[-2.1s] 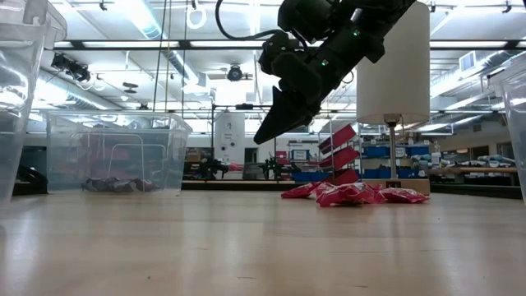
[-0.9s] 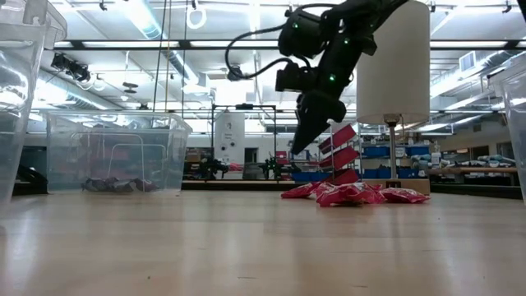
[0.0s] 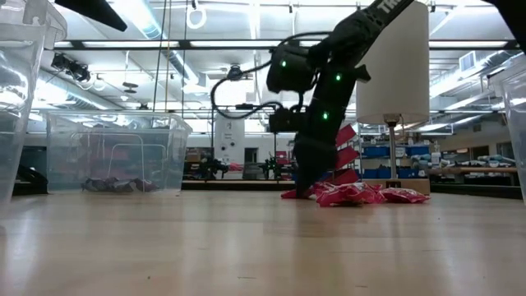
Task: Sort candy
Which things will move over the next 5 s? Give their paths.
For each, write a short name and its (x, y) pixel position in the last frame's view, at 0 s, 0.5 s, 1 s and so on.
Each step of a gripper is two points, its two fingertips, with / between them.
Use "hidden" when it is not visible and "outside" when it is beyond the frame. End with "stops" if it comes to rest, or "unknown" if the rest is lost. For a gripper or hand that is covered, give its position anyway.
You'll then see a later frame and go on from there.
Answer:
robot's left gripper: (127, 28)/(127, 28) (128, 25)/(128, 25) (135, 18)/(135, 18) outside outside outside outside outside outside outside outside
robot's right gripper: (298, 194)/(299, 189) (300, 197)/(300, 195) (291, 171)/(291, 171) (244, 27)/(244, 27) outside outside outside outside outside outside outside

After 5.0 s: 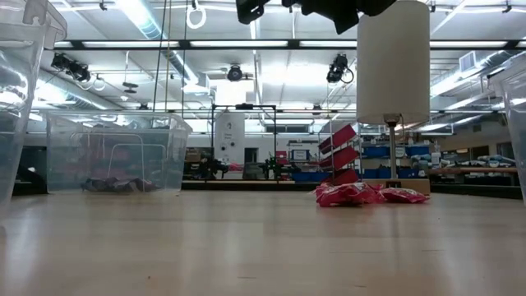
robot's right gripper: outside outside/(234, 5) (246, 1)/(238, 10) outside/(238, 9) outside/(239, 3) outside/(238, 2) outside/(238, 2) outside/(238, 2) outside/(237, 4) (265, 62)/(263, 65) (336, 104)/(331, 106)

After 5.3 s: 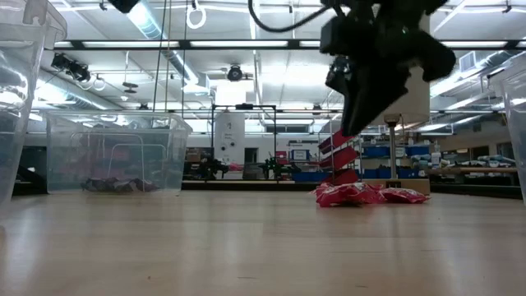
red Skittles packet: (344, 196) (344, 196) (344, 196) (343, 196) (339, 196) (333, 171) (292, 50) (281, 22) (278, 19) (275, 25) (274, 29)
robot's left gripper: outside (185, 10)/(180, 6) (195, 24)/(194, 24) (196, 27)/(195, 27) (196, 28)/(196, 27) (201, 21)/(197, 19) (232, 36)/(226, 36) (250, 18)/(245, 17) (259, 16)/(256, 14) (261, 9)/(256, 4) (257, 20)/(257, 20)
robot's right gripper: (353, 133)/(347, 133) (350, 159)/(344, 158) (371, 181)/(362, 178) (364, 196)/(357, 192) (358, 204)/(353, 200) (347, 177)/(347, 177) (299, 24)/(299, 24) (290, 19)/(290, 19) (289, 14)/(289, 14) (284, 23)/(284, 23) (284, 24)/(284, 24)

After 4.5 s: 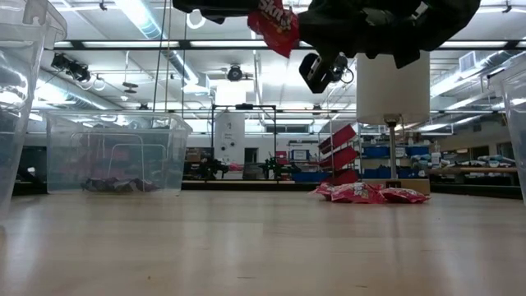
red Skittles packet: (275, 25) (274, 29) (260, 54) (251, 63) (254, 58) (259, 51) (259, 50) (253, 54) (245, 54) (257, 42) (262, 35)
robot's left gripper: (261, 9)/(256, 4) (257, 20)/(257, 20) (244, 44)/(244, 44) (235, 54)/(235, 54) (241, 47)/(241, 47) (244, 41)/(244, 41) (245, 39)/(245, 39) (235, 47)/(235, 47) (228, 46)/(228, 46) (239, 33)/(239, 33) (246, 23)/(246, 23)
robot's right gripper: (284, 23)/(284, 23) (284, 24)/(284, 24) (280, 31)/(280, 32) (275, 46)/(276, 46) (276, 43)/(276, 45) (275, 41)/(275, 43) (276, 37)/(276, 37) (279, 41)/(279, 41) (276, 30)/(276, 32) (275, 22)/(273, 31) (274, 28)/(273, 32)

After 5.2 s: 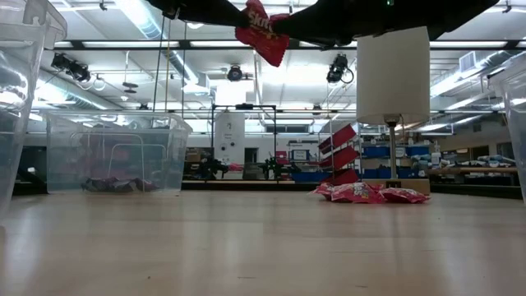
red Skittles packet: (263, 32) (261, 26) (242, 18) hidden hidden hidden hidden hidden hidden hidden hidden
robot's left gripper: (246, 23)/(246, 23) (239, 24)/(239, 24) (219, 16)/(219, 16) outside outside outside outside outside outside outside outside
robot's right gripper: (274, 28)/(273, 29) (275, 19)/(275, 19) (288, 50)/(288, 50) (296, 62)/(296, 62) (296, 62)/(296, 62) (296, 62)/(296, 62) (296, 62)/(296, 62) (296, 62)/(296, 62) (301, 76)/(301, 76) (330, 116)/(330, 116) (343, 147)/(342, 146)

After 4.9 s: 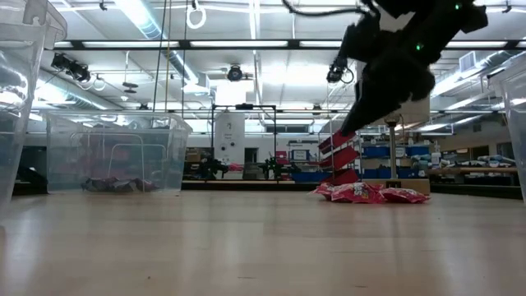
robot's left gripper: outside (171, 13)/(169, 17) (169, 20)/(168, 24) (169, 21)/(168, 24) (198, 30)/(195, 32) (237, 16)/(233, 15) outside outside outside outside outside
robot's right gripper: (342, 134)/(341, 134) (354, 186)/(353, 182) (359, 204)/(358, 200) (356, 201)/(355, 201) (323, 107)/(323, 107) outside outside outside outside outside outside

